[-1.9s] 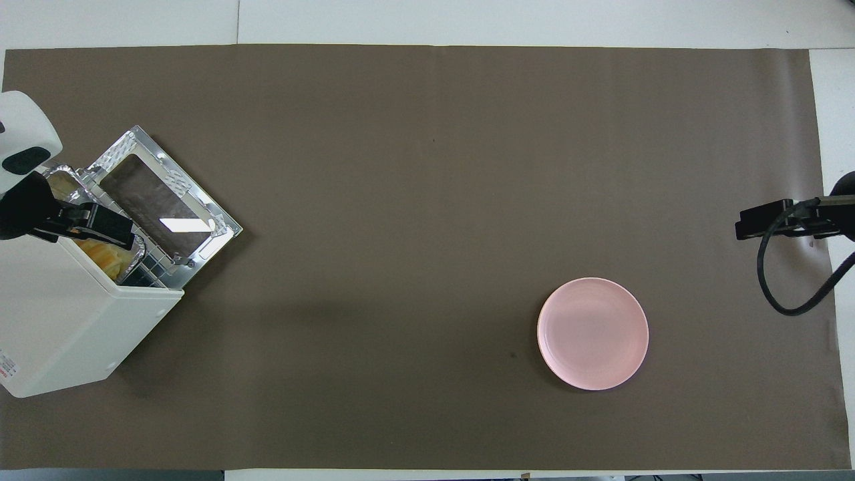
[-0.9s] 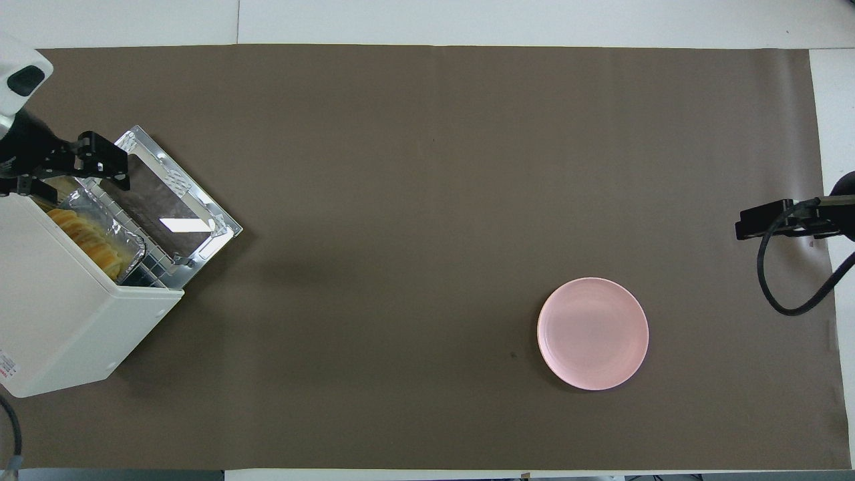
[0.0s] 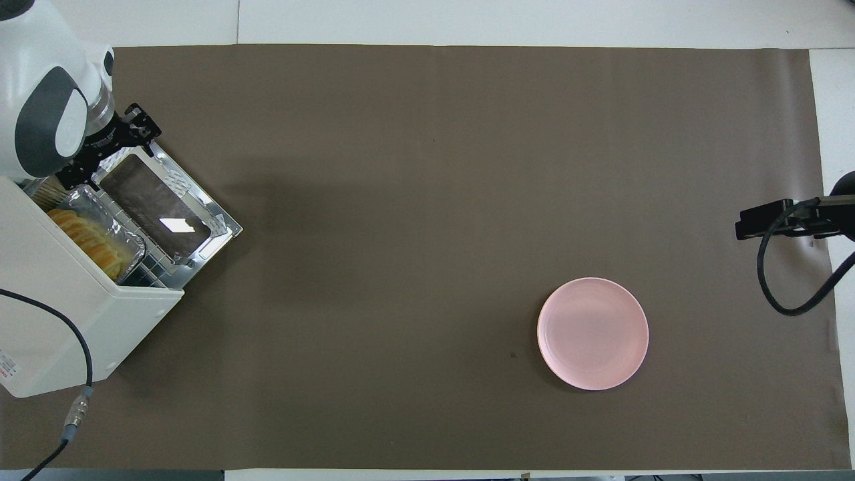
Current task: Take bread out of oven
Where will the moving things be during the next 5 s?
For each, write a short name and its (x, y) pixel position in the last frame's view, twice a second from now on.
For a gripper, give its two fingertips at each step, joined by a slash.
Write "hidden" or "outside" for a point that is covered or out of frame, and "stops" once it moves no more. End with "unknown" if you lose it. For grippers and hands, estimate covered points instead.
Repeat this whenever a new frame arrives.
foil tray: (85, 226) (85, 226) (85, 226) (86, 226) (99, 223) (201, 217) (299, 233) (364, 245) (413, 224) (437, 257) (451, 276)
golden ridged bread: (83, 239) (83, 239) (83, 239) (83, 239) (97, 232) (201, 217) (298, 233) (361, 247) (406, 217) (430, 254) (443, 275)
robot's left gripper: (143, 153)/(93, 184) (149, 176)/(100, 204) (145, 185)/(99, 215) (128, 198)/(105, 213) (124, 193)/(124, 194) (232, 179)/(231, 179) (326, 192)/(326, 193) (395, 204)/(394, 205) (447, 222)/(446, 222) (474, 254)/(474, 254) (490, 273)/(489, 273)
robot's right gripper: (815, 230)/(742, 231) (815, 230)/(742, 231) (815, 230)/(742, 231) (815, 230)/(742, 231) (815, 230)/(742, 231) (815, 230)/(742, 231) (815, 230)/(742, 231) (815, 230)/(742, 231) (815, 230)/(742, 231) (822, 230)/(749, 230) (835, 248)/(762, 245)

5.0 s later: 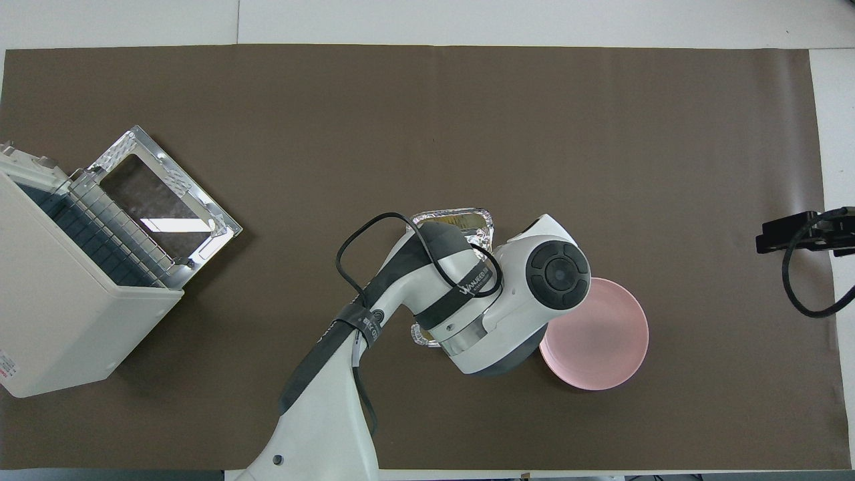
foil tray: (452, 277) (458, 281) (460, 281) (460, 281) (460, 281) (460, 281) (460, 281) (464, 278) (507, 256) (550, 234) (588, 215)
golden ridged bread: (444, 275) hidden hidden (450, 282) (450, 282) (450, 282) (450, 282) (454, 280) (496, 259) (537, 238) (573, 219)
robot's left gripper: (490, 273)/(489, 273) (496, 272)/(489, 272) (513, 255)/(467, 260) (403, 173)/(345, 182) (234, 164)/(168, 161) (150, 202)/(77, 201) (126, 218)/(53, 214) (124, 227)/(50, 223) (124, 235)/(50, 230) stops
robot's right gripper: (835, 248)/(762, 245) (807, 248)/(737, 247) (802, 246)/(734, 246) (765, 234)/(701, 246) (602, 226)/(547, 241) (519, 247)/(469, 252) (522, 261)/(474, 263) (498, 276)/(480, 275) (497, 262)/(497, 262) (601, 218)/(600, 218) (617, 217)/(616, 216)

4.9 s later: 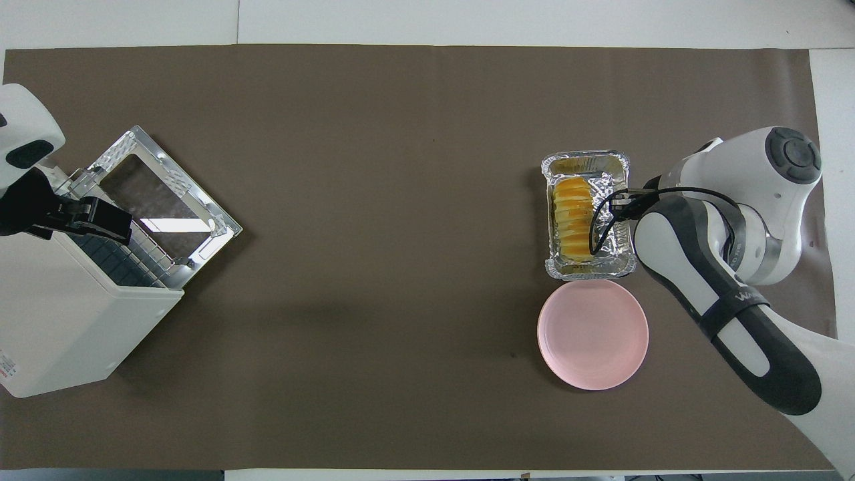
golden ridged bread: (573, 219) (572, 220) (572, 220) (572, 220) (573, 221) (577, 222) (592, 236) (615, 318) (612, 347) (600, 342) (590, 334)
robot's right gripper: (618, 216)/(618, 215) (629, 212)/(600, 210) (602, 218)/(557, 221) (606, 225)/(561, 227) (600, 230)/(568, 231) (585, 230)/(580, 230) (603, 237)/(599, 237) (633, 330)/(629, 330) (623, 363)/(619, 363) (605, 344)/(601, 344) (623, 331)/(586, 332)

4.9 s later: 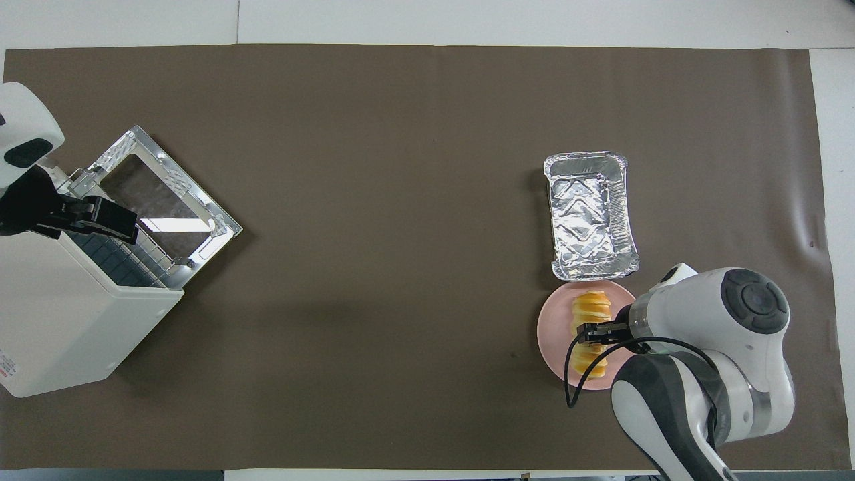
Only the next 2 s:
robot's right gripper: (618, 336)/(586, 336) (725, 277)/(665, 275) (830, 213)/(753, 216) (835, 198)/(759, 200) (839, 211)/(763, 212)

